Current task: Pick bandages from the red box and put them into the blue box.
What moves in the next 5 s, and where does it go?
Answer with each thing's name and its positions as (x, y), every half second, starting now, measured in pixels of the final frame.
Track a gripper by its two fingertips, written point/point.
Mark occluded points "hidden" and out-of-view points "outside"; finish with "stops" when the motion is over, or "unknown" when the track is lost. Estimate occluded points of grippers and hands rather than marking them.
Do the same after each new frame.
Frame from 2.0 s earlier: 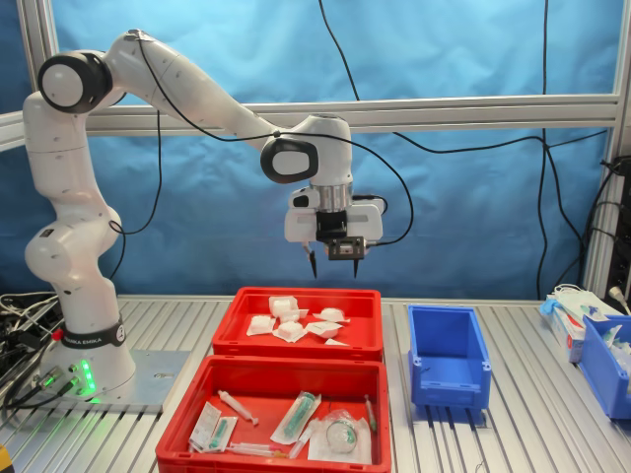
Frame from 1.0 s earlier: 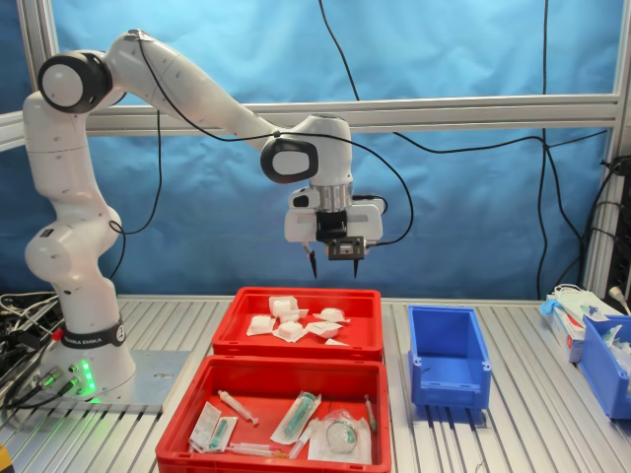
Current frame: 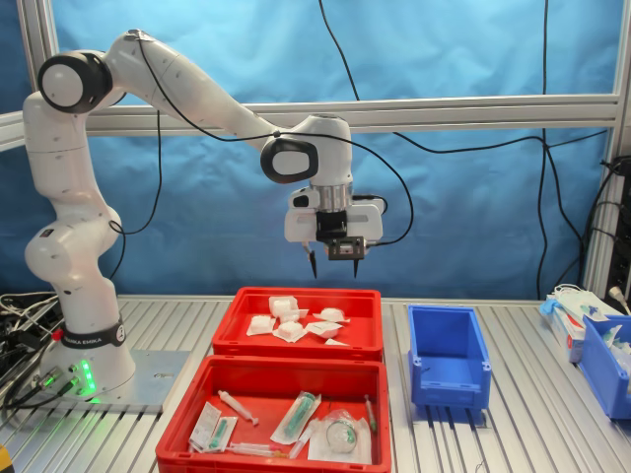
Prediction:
gripper: (318, 271)/(354, 270) (318, 271)/(354, 270) (318, 271)/(354, 270) (318, 271)/(354, 270) (315, 270)/(351, 269) (318, 276)/(351, 275) (318, 306)/(350, 306) (314, 316)/(346, 316) (312, 317)/(343, 316) (309, 318)/(338, 318) (310, 321)/(340, 320)

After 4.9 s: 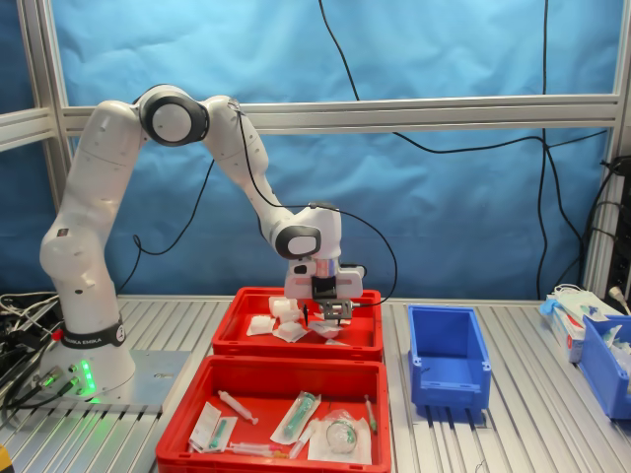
white wrapped bandage: (323, 329) (326, 329) (332, 331) (336, 332) (342, 329) (353, 316) (366, 294) (391, 273) (423, 263) (439, 284) (443, 288)
gripper: (309, 321)/(339, 320) (313, 323)/(343, 322) (322, 326)/(344, 325) (329, 325)/(340, 325) (338, 323)/(340, 323) (349, 311)/(350, 311) (360, 282)/(364, 281) (383, 262)/(387, 261) (417, 248)/(421, 246) (432, 271)/(436, 270) (433, 275)/(437, 274)

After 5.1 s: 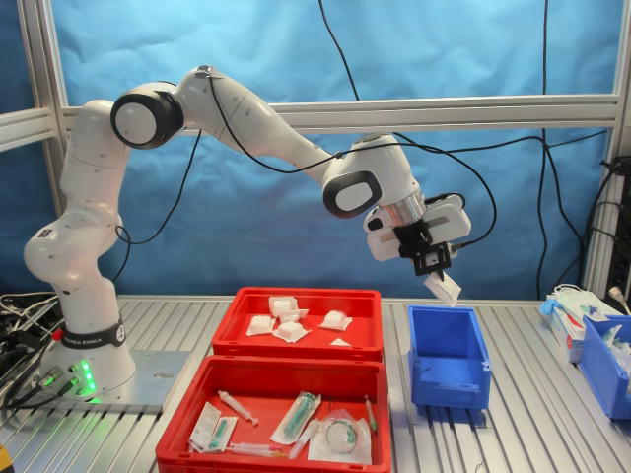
white wrapped bandage: (443, 288) (445, 302) (443, 345) (442, 371) stops
gripper: (433, 274)/(438, 273) (434, 273)/(438, 272) (434, 273)/(439, 272) (434, 275)/(439, 274) (426, 277)/(449, 270) (419, 275)/(455, 265) (412, 266)/(446, 253) (384, 268)/(419, 259) (356, 262)/(392, 256) (334, 267)/(370, 263) (310, 279)/(347, 277)

